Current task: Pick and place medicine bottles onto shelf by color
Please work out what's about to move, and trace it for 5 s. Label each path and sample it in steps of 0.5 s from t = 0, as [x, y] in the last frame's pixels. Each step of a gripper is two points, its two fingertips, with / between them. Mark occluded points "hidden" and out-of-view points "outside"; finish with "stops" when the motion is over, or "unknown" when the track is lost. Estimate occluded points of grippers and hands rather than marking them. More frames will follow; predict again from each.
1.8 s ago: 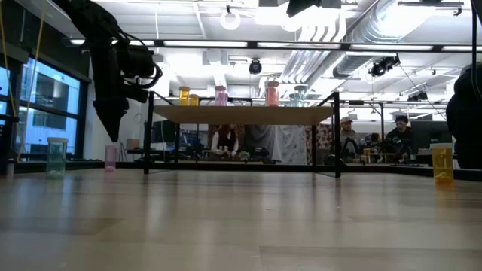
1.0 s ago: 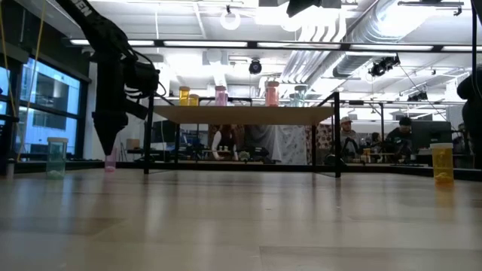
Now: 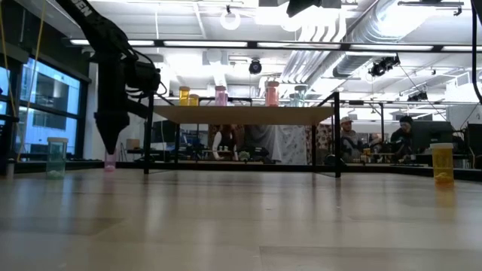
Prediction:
purple pill bottle: [110, 158] [111, 141] [112, 116] [117, 87] [135, 78] [145, 80] [145, 98] [156, 120] [161, 139] [162, 148] [160, 154]
robot's left gripper: [110, 150]/[110, 151] [110, 141]/[111, 142] [112, 110]/[114, 110] [112, 80]/[113, 78] [128, 64]/[126, 59] [144, 71]/[141, 66] [148, 89]/[142, 84] [156, 113]/[150, 110] [164, 135]/[157, 134] [164, 136]/[158, 135] [161, 146]/[154, 145]
robot's right gripper: [288, 15]/[289, 18] [288, 15]/[289, 18] [288, 15]/[289, 18] [288, 15]/[289, 18] [288, 15]/[290, 18] [288, 7]/[290, 11] outside/[287, 1] outside stops

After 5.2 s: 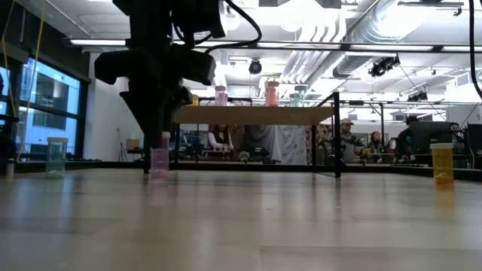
robot's left gripper: [161, 145]/[155, 146] [163, 145]/[156, 145] [164, 145]/[155, 145] [155, 135]/[144, 134] [159, 120]/[149, 120] [152, 59]/[143, 55] [133, 29]/[124, 21] [124, 13]/[114, 3] stops
robot's right gripper: outside outside outside outside outside outside [280, 8]/[282, 11] [279, 56]/[281, 58] [267, 79]/[270, 84] [252, 76]/[257, 83] [256, 80]/[263, 92]

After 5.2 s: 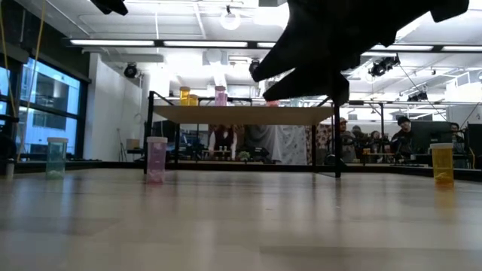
purple pill bottle: [157, 160] [157, 160] [157, 160] [157, 160] [157, 160] [157, 160] [154, 152] [158, 120] [176, 91] [195, 80] [205, 79]
robot's right gripper: [253, 80]/[263, 97] [221, 83]/[232, 92] [182, 107]/[204, 115] [147, 140]/[175, 140] [146, 142]/[174, 142] [148, 146]/[168, 146] [150, 143]/[161, 143] [150, 103]/[160, 104] [167, 81]/[177, 82] [198, 75]/[206, 76] [226, 55]/[232, 59]

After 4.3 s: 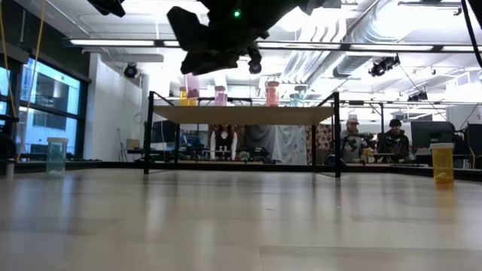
purple pill bottle: [191, 81] [201, 80] [211, 79] [221, 78] [220, 84] [219, 89] [218, 92] stops
red pill bottle: [272, 94] [272, 94] [272, 94] [272, 94] [274, 95] [275, 95] [296, 122] [324, 167] [323, 174] stops
robot's right gripper: [184, 72]/[192, 73] [221, 63]/[228, 65] [219, 54]/[225, 57] [218, 69]/[224, 72] [213, 68]/[218, 71] [214, 76]/[219, 78] [214, 81]/[219, 83] [213, 82]/[219, 84] [214, 86]/[219, 88] stops

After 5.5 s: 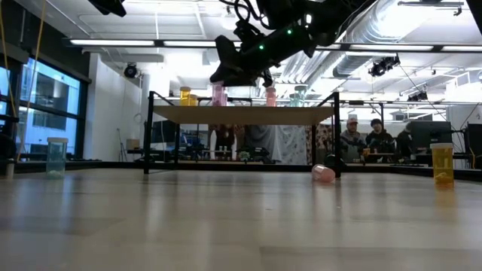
robot's right gripper: [212, 80]/[222, 84] [210, 72]/[220, 76] [210, 64]/[219, 67] [231, 49]/[240, 52] [271, 48]/[280, 54] [308, 71]/[319, 80] [322, 105]/[340, 111] [322, 136]/[338, 137] [331, 143]/[348, 147] [306, 140]/[323, 146] [311, 170]/[330, 173]

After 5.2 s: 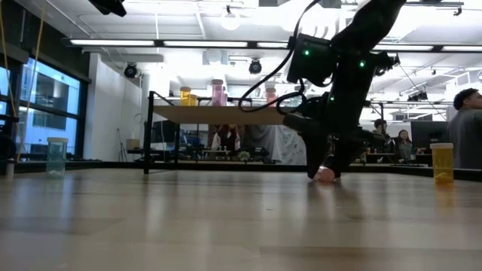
red pill bottle: [324, 174] [325, 172] [309, 156] [288, 124] [280, 95] [268, 73] [257, 65] [251, 82] [248, 87] [251, 88] [257, 87]
robot's right gripper: [310, 177]/[329, 179] [316, 178]/[323, 178] [294, 161]/[301, 162] [270, 111]/[277, 113] [271, 82]/[278, 84] [265, 70]/[272, 71] [251, 56]/[257, 57] [242, 74]/[248, 75] [236, 74]/[241, 76] [244, 61]/[249, 62] [283, 55]/[287, 58]

